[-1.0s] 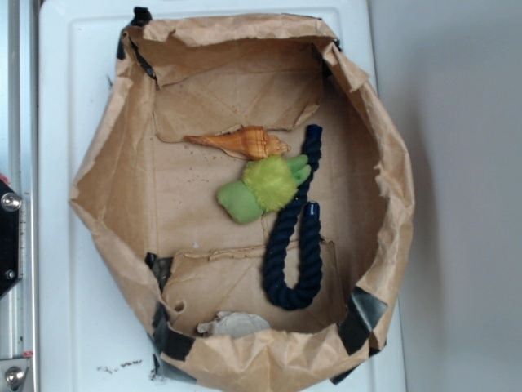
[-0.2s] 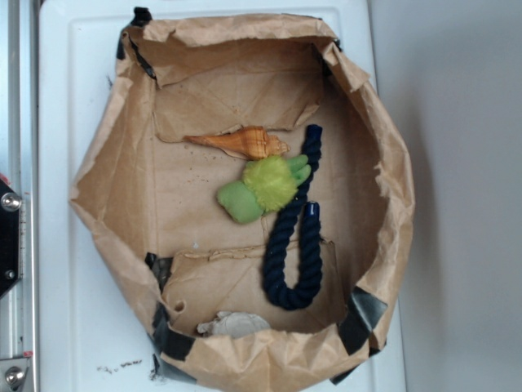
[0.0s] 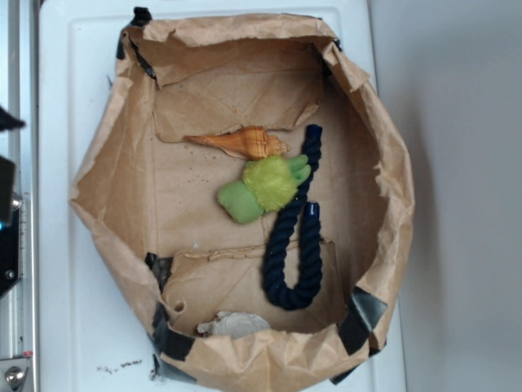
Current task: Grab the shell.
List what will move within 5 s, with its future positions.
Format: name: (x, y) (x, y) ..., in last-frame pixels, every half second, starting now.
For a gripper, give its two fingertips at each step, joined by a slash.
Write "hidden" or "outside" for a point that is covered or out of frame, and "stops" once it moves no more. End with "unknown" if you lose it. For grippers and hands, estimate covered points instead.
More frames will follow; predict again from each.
black robot gripper: outside (114, 159)/(98, 237) (200, 155)/(184, 220) (220, 145)/(205, 205) (241, 123)/(227, 182) (283, 119)/(270, 175) (318, 135)/(302, 186) (312, 132)/(293, 181) (290, 118)/(265, 167) (237, 104)/(213, 155) (241, 113)/(220, 160)

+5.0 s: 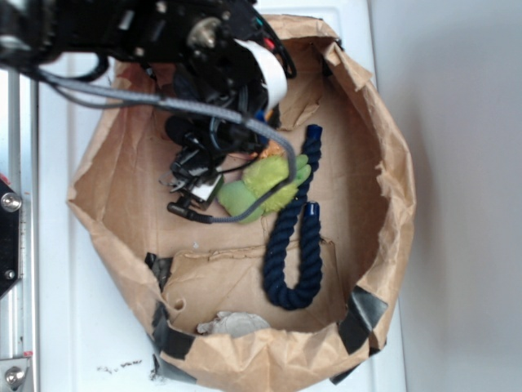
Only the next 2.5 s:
orange spiral shell: (242, 143) (244, 156) (242, 154) hidden hidden hidden
green plush toy: (262, 188) (267, 198) (268, 195) (266, 193) (265, 191) (264, 189)
black robot gripper: (241, 113)/(220, 160) (248, 128)/(230, 170) (241, 137)/(231, 165) (242, 143)/(233, 172) (243, 148)/(235, 178) (244, 154)/(238, 185)

